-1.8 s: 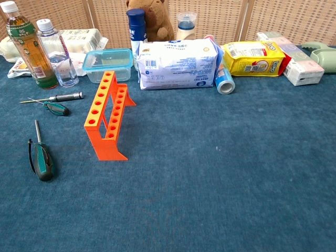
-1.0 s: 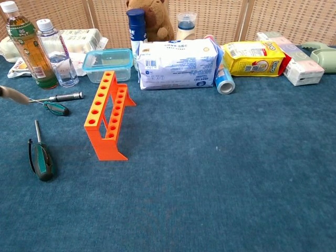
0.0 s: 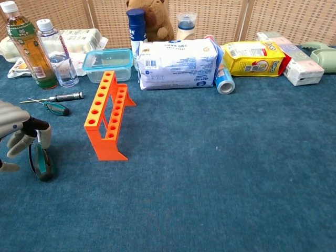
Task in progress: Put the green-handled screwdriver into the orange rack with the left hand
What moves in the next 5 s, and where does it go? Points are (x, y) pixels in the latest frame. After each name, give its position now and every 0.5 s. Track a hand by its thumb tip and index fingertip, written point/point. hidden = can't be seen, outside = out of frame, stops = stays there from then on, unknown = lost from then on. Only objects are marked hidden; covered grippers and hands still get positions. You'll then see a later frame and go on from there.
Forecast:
large green-handled screwdriver: (42, 156) (42, 156) (42, 156) (42, 156) (42, 156) (42, 156) (43, 155) (43, 151) (35, 137) (18, 116) (8, 92)
left robot hand: (19, 168)/(45, 148) (27, 167)/(54, 148) (29, 165)/(55, 145) (31, 167)/(55, 149) (33, 169)/(55, 153) (33, 173)/(56, 157) (35, 173)/(57, 160) (35, 165)/(54, 157) (23, 148)/(43, 140) (2, 115)/(19, 109) (0, 88)/(0, 78)

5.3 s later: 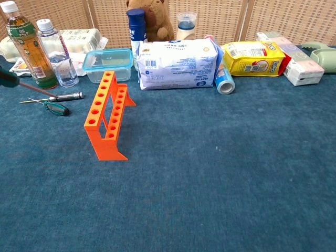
large green-handled screwdriver: (7, 80) (3, 61) (15, 70) (24, 67) (27, 68) (31, 69) (31, 63) (36, 62) (37, 63) (39, 65) (42, 68)
left robot hand: (0, 68)/(0, 55) (0, 42)/(0, 25) (0, 52)/(0, 29) (0, 51)/(2, 24) (0, 55)/(10, 30) (0, 58)/(18, 35) (0, 55)/(18, 30) (2, 59)/(28, 35) (5, 61)/(31, 36) (10, 64)/(34, 40) (17, 66)/(39, 44)

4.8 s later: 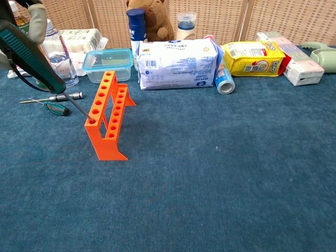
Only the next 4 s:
large green-handled screwdriver: (40, 67) (45, 69) (50, 72) (59, 76) (66, 79) (68, 76) (78, 87) (87, 99) (86, 98)
orange rack: (108, 117) (110, 116) (110, 115) (110, 114) (110, 112) (106, 110) (106, 110) (110, 110) (110, 110)
left robot hand: (13, 65)/(36, 43) (22, 67)/(44, 46) (29, 70)/(50, 51) (41, 76)/(61, 57) (51, 76)/(71, 59) (56, 71)/(89, 43) (60, 62)/(98, 31) (59, 48)/(94, 18) (51, 34)/(88, 2)

